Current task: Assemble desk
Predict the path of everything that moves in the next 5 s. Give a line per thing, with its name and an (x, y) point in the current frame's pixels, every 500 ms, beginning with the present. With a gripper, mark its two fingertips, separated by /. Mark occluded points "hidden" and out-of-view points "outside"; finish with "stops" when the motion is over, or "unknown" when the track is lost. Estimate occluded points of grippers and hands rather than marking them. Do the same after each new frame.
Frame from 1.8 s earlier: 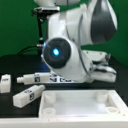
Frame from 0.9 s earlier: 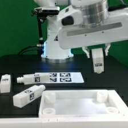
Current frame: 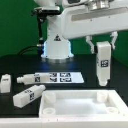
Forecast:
white desk leg: (103, 63) (107, 68) (113, 71) (118, 81) (115, 85) (114, 90) (114, 91) (115, 91) (114, 91) (113, 91) (113, 91)
gripper: (97, 53)/(108, 51) (102, 55)/(113, 54) (102, 57)/(113, 56) (112, 67)/(123, 66) (109, 72)/(120, 70) (108, 78)/(119, 77) (107, 79)/(121, 78) (106, 80)/outside (102, 79)/(124, 76) (107, 78)/(119, 77) (112, 76)/(122, 78)

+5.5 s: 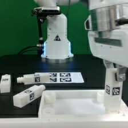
gripper: (113, 77)/(119, 80) (105, 76)/(127, 79) (102, 78)/outside (109, 80)/(125, 78) (109, 79)/(121, 80) (111, 78)/(121, 80) (114, 78)/(117, 81) (106, 77)/outside (103, 80)/outside (109, 80)/(122, 81) (112, 80)/(118, 82)

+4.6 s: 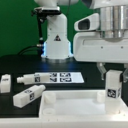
white desk leg: (113, 93) (114, 93) (114, 93) (114, 93) (114, 93) (114, 93) (114, 93) (114, 93) (110, 93) (107, 92) (105, 92)
white desk top: (80, 105) (80, 105) (80, 105) (80, 105) (80, 105) (80, 105) (80, 105) (80, 105) (76, 102) (74, 101) (74, 103)
gripper: (109, 80)/(121, 81) (112, 79)/(117, 83) (107, 78)/(124, 82) (103, 78)/outside (107, 81)/(127, 80) (109, 81)/(121, 81) (107, 80)/(118, 82) (110, 79)/(113, 82) (110, 79)/(108, 82) (111, 77)/(107, 83) (114, 69)/(113, 74)

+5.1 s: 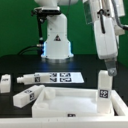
white desk leg: (29, 96) (29, 96) (29, 96) (29, 96) (29, 96) (29, 96) (29, 96) (29, 96) (29, 96) (29, 96) (27, 90)
gripper: (114, 69)/(113, 74) (89, 62)/(99, 63) (83, 64)/(101, 63) (49, 75)/(70, 75) (38, 81)/(57, 82) (31, 82)/(48, 84) (9, 87)/(25, 89) (9, 92)/(22, 97) (10, 92)/(24, 97) (16, 95)/(27, 100) (18, 96)/(24, 98)

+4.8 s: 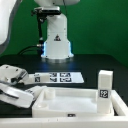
white desk leg: (105, 92) (105, 92) (105, 92) (105, 92) (105, 92) (105, 92) (104, 92) (102, 92) (100, 90) stops
white desk leg: (30, 96) (23, 80) (25, 77) (34, 70) (38, 73) (44, 76) (43, 81) (40, 86) (38, 87) stops
white desk top: (74, 103) (74, 103) (74, 103) (74, 103) (74, 103) (74, 103) (73, 103) (72, 103) (69, 102) stops
gripper: (18, 96)/(25, 98) (12, 81)/(18, 82) (15, 72)/(23, 73) (27, 59)/(37, 58) (34, 58)/(45, 58) (39, 62)/(50, 62) (37, 68)/(47, 69) (36, 73)/(46, 74) (31, 74)/(48, 75) (23, 73)/(48, 74) (26, 75)/(50, 77)

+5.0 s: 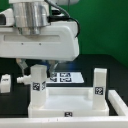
white desk leg: (100, 90) (103, 88) (104, 84) (100, 81) (100, 81) (100, 81) (99, 81) (102, 82) (105, 83) stops
white desk leg: (39, 87) (42, 87) (49, 90) (52, 91) (52, 91) (51, 91) (47, 91) (47, 92) (50, 93) (53, 92) (53, 92)
white desk top: (69, 102) (72, 102) (71, 100) (68, 100) (68, 100) (68, 100) (67, 100) (69, 100) (72, 101) stops
gripper: (26, 75)/(50, 77) (33, 75)/(43, 77) (41, 75)/(42, 79) (45, 76)/(49, 82) (44, 76)/(62, 81) (37, 80)/(63, 79) (36, 78)/(44, 80) (38, 79)/(41, 82) (48, 79)/(43, 82) (53, 79)/(57, 86) (45, 80)/(65, 83)

